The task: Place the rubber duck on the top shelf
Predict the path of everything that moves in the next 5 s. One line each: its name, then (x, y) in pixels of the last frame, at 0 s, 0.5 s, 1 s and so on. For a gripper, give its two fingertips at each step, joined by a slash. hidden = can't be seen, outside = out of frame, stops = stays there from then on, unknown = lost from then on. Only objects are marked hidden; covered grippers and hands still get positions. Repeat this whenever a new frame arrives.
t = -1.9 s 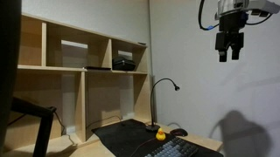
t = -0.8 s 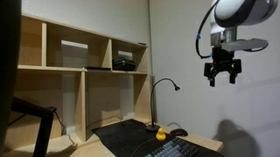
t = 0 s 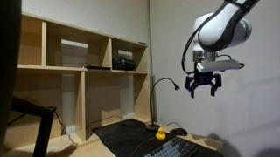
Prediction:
yellow rubber duck: (161, 135) (161, 135) (161, 135) (161, 135) (161, 135) (161, 135) (161, 135) (161, 135) (159, 134) (154, 130) (145, 120)
gripper: (212, 95)/(194, 97) (201, 101)/(183, 103) (191, 114)/(175, 116) (186, 117)/(171, 119) (175, 121)/(161, 122) (174, 122)/(160, 123) (169, 129)/(156, 129) (168, 131)/(155, 130) (163, 133)/(156, 133) (158, 129)/(155, 129) (150, 116)/(147, 116)

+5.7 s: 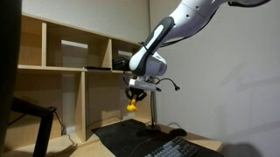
yellow rubber duck: (132, 106) (115, 89) (103, 69) (97, 61) (92, 58) (87, 56) (88, 61) (92, 62) stops
gripper: (135, 105)/(132, 104) (114, 84)/(111, 83) (108, 69)/(105, 67) (99, 59)/(97, 57) (95, 60)/(93, 58) (91, 55)/(88, 53) (93, 60)/(90, 58) (97, 62)/(95, 59) (97, 62)/(96, 60) (96, 63)/(95, 60) (96, 64)/(94, 59)

